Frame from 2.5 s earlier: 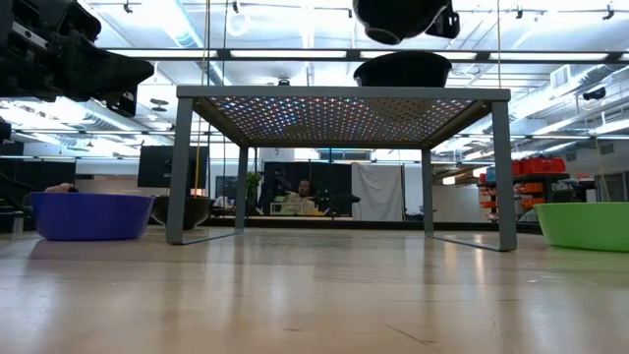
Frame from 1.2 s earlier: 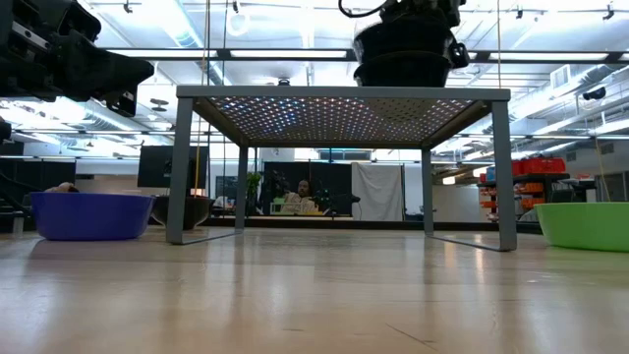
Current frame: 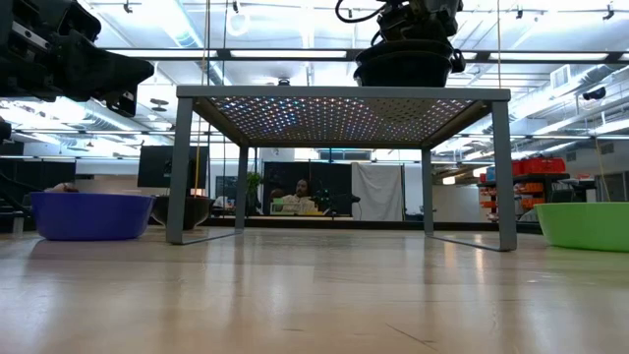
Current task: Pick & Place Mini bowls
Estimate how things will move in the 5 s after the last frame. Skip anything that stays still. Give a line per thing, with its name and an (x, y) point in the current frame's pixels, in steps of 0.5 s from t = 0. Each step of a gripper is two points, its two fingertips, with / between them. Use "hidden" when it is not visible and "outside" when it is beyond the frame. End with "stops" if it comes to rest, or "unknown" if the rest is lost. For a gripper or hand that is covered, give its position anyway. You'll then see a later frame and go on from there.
robot's right gripper: (415, 84)/(415, 84) (411, 81)/(413, 85) (405, 78)/(410, 86) (406, 65)/(412, 77) (402, 35)/(403, 47) (380, 33)/(380, 35) (391, 55)/(391, 55) (393, 57)/(393, 57) (401, 69)/(401, 69) (407, 76)/(407, 76) (405, 70)/(405, 70)

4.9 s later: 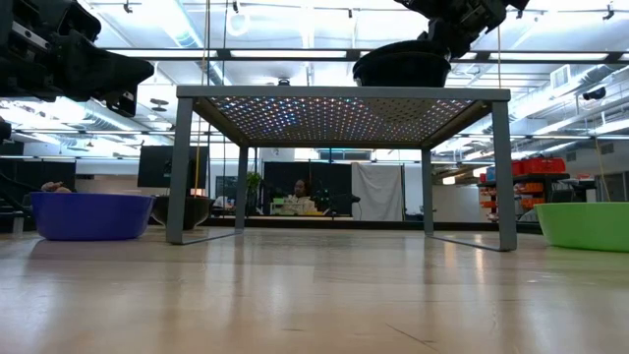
robot's right gripper: (406, 75)/(406, 75) (416, 45)/(416, 45) (422, 39)/(422, 39) (432, 58)/(431, 58) (429, 56)/(429, 56) (456, 33)/(456, 33) (531, 32)/(531, 32) (595, 40)/(595, 40) outside outside outside

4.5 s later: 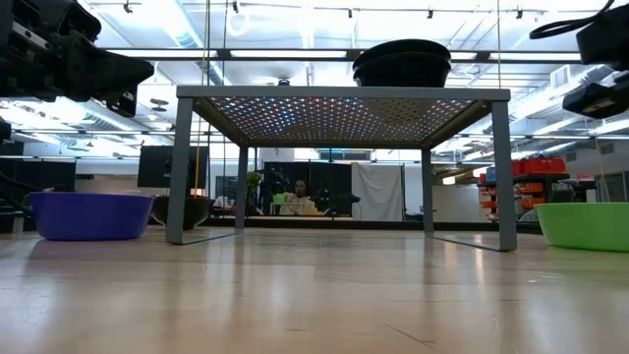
green bowl: (602, 226) (602, 226) (602, 226) (602, 226) (602, 226) (602, 226) (600, 226) (597, 208) (597, 182) hidden hidden
robot's right gripper: outside outside outside/(624, 192) outside/(616, 195) outside/(609, 206) outside/(614, 218) outside outside (619, 111)/(619, 111) outside outside

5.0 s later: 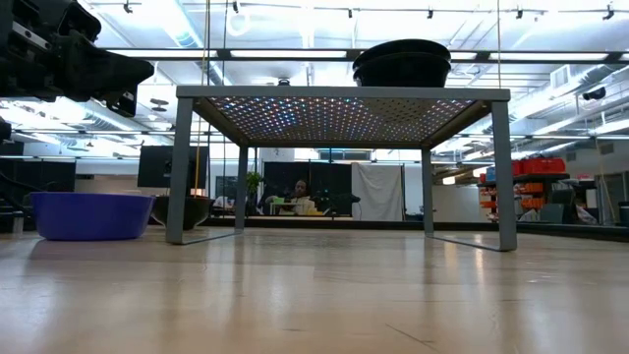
green bowl: hidden hidden hidden hidden (340, 4) (340, 11) (339, 18) (338, 22) (340, 38) (339, 46) (331, 45)
robot's left gripper: (153, 71)/(150, 69) (153, 71)/(150, 69) (140, 12)/(136, 7) outside outside outside outside outside outside (286, 15)/(291, 13) (278, 25)/(297, 15)
robot's right gripper: outside outside outside outside (351, 17)/(351, 17) (360, 34)/(360, 34) (363, 35)/(363, 35) (361, 38)/(361, 38) (366, 54)/(366, 54) (363, 58)/(363, 58) (356, 56)/(356, 56)

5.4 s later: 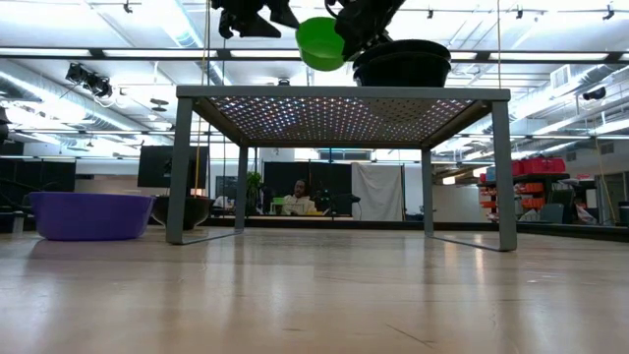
green bowl: (321, 44) (317, 42) (315, 37) (313, 32) (311, 28) (294, 25) (276, 15) (279, 4) hidden hidden hidden
robot's left gripper: (280, 34)/(298, 26) (280, 43)/(298, 36) (289, 40)/(298, 36) (292, 37)/(293, 36) (293, 38)/(293, 38) (271, 36)/(271, 36) (249, 18)/(249, 18) (266, 4)/(266, 3) outside outside outside
robot's right gripper: (345, 58)/(345, 58) (338, 55)/(338, 55) (336, 55)/(336, 55) (331, 50)/(329, 48) (328, 48)/(320, 30) (320, 28)/(312, 3) outside outside outside outside outside

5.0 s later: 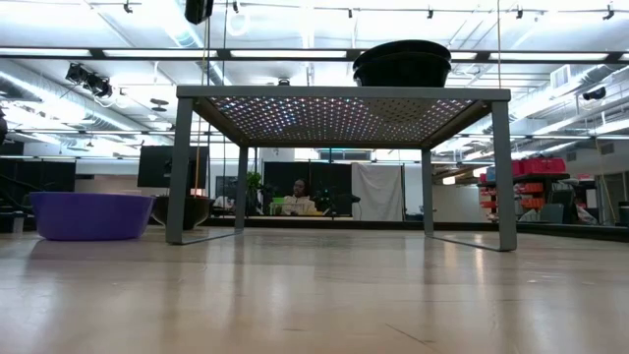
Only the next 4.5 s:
green bowl: hidden hidden hidden (297, 18) (300, 42) (291, 64) (282, 68) (273, 72) (273, 77) (276, 79)
robot's left gripper: outside outside (258, 13)/(258, 13) (271, 45)/(272, 44) (269, 67)/(269, 67) (262, 89)/(263, 89) (259, 91)/(260, 91) (246, 99)/(246, 98) stops

